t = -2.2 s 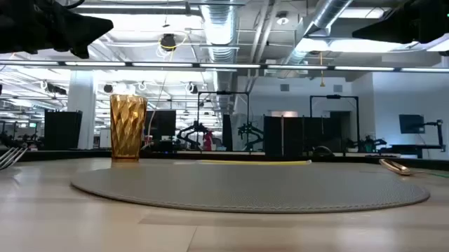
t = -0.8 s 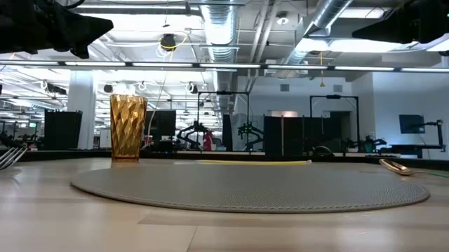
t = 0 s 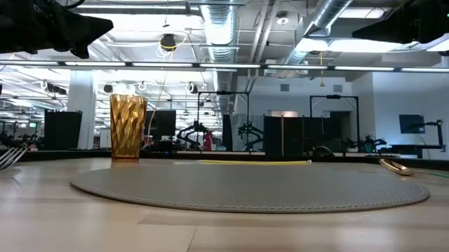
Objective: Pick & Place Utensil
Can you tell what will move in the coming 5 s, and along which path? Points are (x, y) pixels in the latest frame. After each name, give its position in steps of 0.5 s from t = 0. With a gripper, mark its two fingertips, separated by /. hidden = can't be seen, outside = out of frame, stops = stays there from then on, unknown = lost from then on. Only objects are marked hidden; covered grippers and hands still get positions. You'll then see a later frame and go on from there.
robot's left gripper: (112, 25)/(112, 24) (112, 25)/(112, 24) (112, 25)/(112, 24) (112, 25)/(112, 24) (112, 25)/(112, 24) (112, 25)/(112, 24) (112, 21)/(111, 20) (110, 15)/(110, 15) (106, 5)/(105, 4) (106, 6)/(105, 4) (113, 21)/(112, 20)

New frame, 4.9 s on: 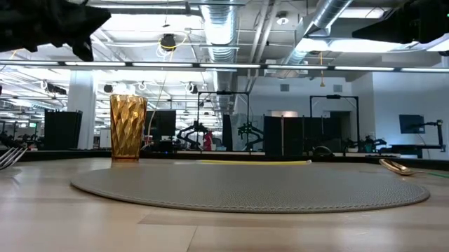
robot's left gripper: (111, 15)/(110, 14) (122, 17)/(121, 16) (142, 2)/outside (139, 11)/(135, 4) (140, 11)/(135, 4) stops
robot's right gripper: (353, 35)/(353, 35) (352, 35)/(352, 35) (353, 35)/(353, 35) (353, 27)/(353, 27) (353, 20)/(353, 20) outside outside outside/(364, 18) outside outside outside

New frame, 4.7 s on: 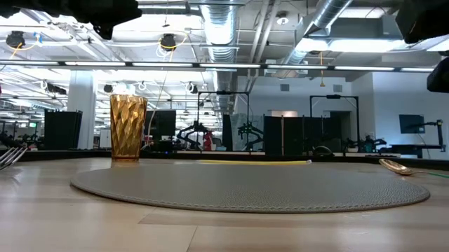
pink bowl: hidden hidden (360, 31) (259, 62) (245, 113) (238, 140) stops
robot's left gripper: (141, 13)/(137, 6) (141, 13)/(138, 6) (141, 12)/(138, 6) (141, 12)/(138, 5) (141, 12)/(138, 5) (141, 12)/(138, 5) (141, 12)/(138, 5) (140, 10)/(136, 1) (157, 5)/outside (44, 86)/(45, 75) outside
robot's right gripper: outside outside (311, 60)/(311, 61) (259, 102)/(260, 102) (247, 131)/(248, 132) (245, 130)/(248, 133) (249, 119)/(251, 123) (256, 55)/(257, 61) outside/(278, 2) outside outside

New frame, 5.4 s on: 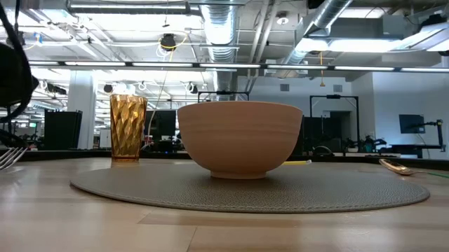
fork with red-orange handle: (10, 159) (24, 128) (38, 97) (93, 46) (128, 43) (148, 66) (156, 69) (159, 76) (161, 83) (199, 99) (199, 99)
robot's left gripper: outside outside outside (103, 29)/(103, 29) (129, 45)/(129, 45) (148, 62)/(148, 62) (158, 67)/(159, 67) (158, 76)/(159, 75) (159, 80)/(160, 79) (161, 78)/(173, 66) outside

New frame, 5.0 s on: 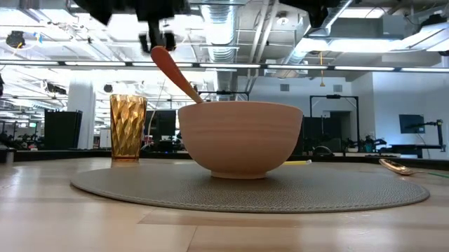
gold spoon with green handle: (415, 172) (415, 172) (415, 172) (415, 172) (415, 172) (415, 172) (415, 172) (412, 172) (408, 172) stops
robot's right gripper: outside (271, 20)/(270, 25) (267, 23)/(268, 27) (316, 60)/(317, 72) (426, 128)/(436, 133) outside outside outside outside (410, 140)/(411, 140) (421, 175)/(429, 172)

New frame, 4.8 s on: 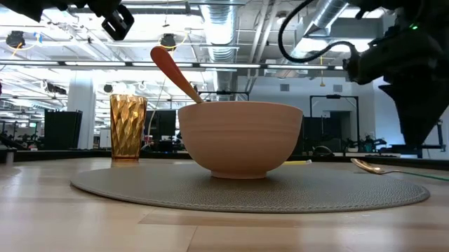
gold spoon with green handle: (405, 172) (405, 172) (397, 135) (366, 85) (304, 53) (288, 73) (270, 74) (267, 80) (297, 59) (309, 71) (289, 110)
robot's right gripper: (409, 147)/(414, 147) (428, 189)/(436, 186) (423, 166)/(424, 166) (343, 68)/(343, 68) (304, 56)/(304, 56) (294, 74)/(294, 74) (279, 74)/(279, 74) (277, 82)/(277, 82) (305, 59)/(305, 59) (309, 70)/(309, 70) (285, 85)/(286, 89)

